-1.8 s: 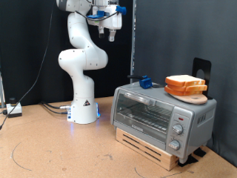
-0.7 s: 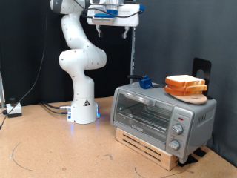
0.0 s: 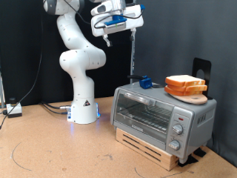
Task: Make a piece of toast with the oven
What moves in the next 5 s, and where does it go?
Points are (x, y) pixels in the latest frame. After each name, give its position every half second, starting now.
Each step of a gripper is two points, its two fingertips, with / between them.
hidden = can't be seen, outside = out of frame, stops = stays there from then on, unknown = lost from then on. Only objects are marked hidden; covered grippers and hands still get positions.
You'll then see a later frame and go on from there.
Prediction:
glass oven door with handle: (141, 115) (141, 115) (141, 115) (141, 115) (141, 115) (141, 115) (141, 115) (141, 116) (138, 119) (133, 125) (129, 132)
gripper: (111, 45)/(131, 41) (116, 53)/(132, 45) (120, 60)/(135, 50) (119, 69)/(134, 58) (122, 75)/(136, 63) (122, 86)/(135, 74) (119, 94)/(132, 82) (117, 105)/(130, 94) (109, 108)/(124, 98) (94, 118)/(111, 109) (85, 129)/(104, 120)

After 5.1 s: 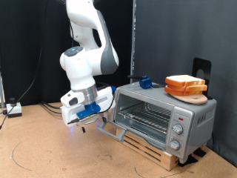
glass oven door with handle: (129, 133) (124, 147) (123, 149) stops
gripper: (85, 131)/(104, 122) (90, 139)/(109, 129) (71, 147)/(92, 140) (82, 140)/(101, 129) (96, 119)/(110, 103) (99, 110)/(113, 94) (125, 89)/(127, 72) (130, 77)/(125, 63) (142, 59)/(129, 53) (143, 52)/(129, 47) (144, 47)/(130, 46)

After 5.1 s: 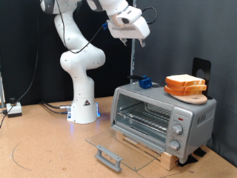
gripper: (142, 46)/(129, 45) (137, 47)/(126, 43) (141, 60)/(132, 58) (140, 66)/(130, 63) (142, 74)/(133, 70) (146, 81)/(136, 76) (148, 86)/(139, 80) (150, 86)/(141, 80) (149, 84)/(143, 81) (144, 85)/(137, 82) (143, 87)/(133, 83)

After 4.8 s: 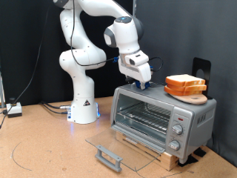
gripper: (141, 88)/(132, 83) (146, 85)/(135, 80) (147, 82)/(136, 78) (148, 82)/(136, 78) (148, 84)/(136, 80) (149, 84)/(136, 80) (147, 85)/(136, 81) (144, 85)/(137, 83) (144, 85)/(137, 83) (147, 87)/(135, 83) (146, 87)/(134, 82)

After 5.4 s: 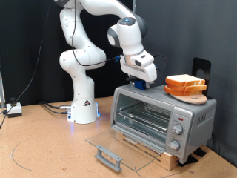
black spatula with blue grip block: (142, 83) (141, 82) (141, 80) (139, 71) (133, 72) (117, 75) (110, 75) (112, 73) (118, 73) (124, 74) (130, 75)
gripper: (147, 87)/(135, 82) (144, 85)/(137, 83) (144, 84)/(138, 82) (142, 72)/(136, 71) (135, 74)/(131, 73) (118, 77)/(116, 76) (103, 81)/(102, 79) (109, 75)/(109, 71) (114, 76)/(115, 72) (121, 77)/(120, 73) (128, 77)/(126, 73)

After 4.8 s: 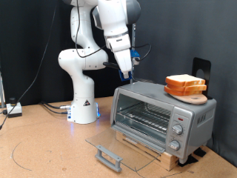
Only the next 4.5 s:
black spatula with blue grip block: (128, 74) (133, 76) (138, 76) (142, 75) (144, 75) (152, 75) (159, 76) (166, 76) (162, 74) (159, 73)
slice of bread: (185, 80) (185, 80) (185, 80) (185, 80) (185, 79) (186, 78) (188, 78) (189, 77) (186, 75) (184, 73)
gripper: (126, 77)/(124, 74) (131, 78)/(129, 74) (136, 78)/(134, 75) (139, 78)/(138, 74) (142, 77)/(140, 74) (151, 78)/(150, 75) (157, 80)/(155, 76) (162, 79)/(160, 76) (162, 76)/(161, 72) (156, 77)/(155, 72)

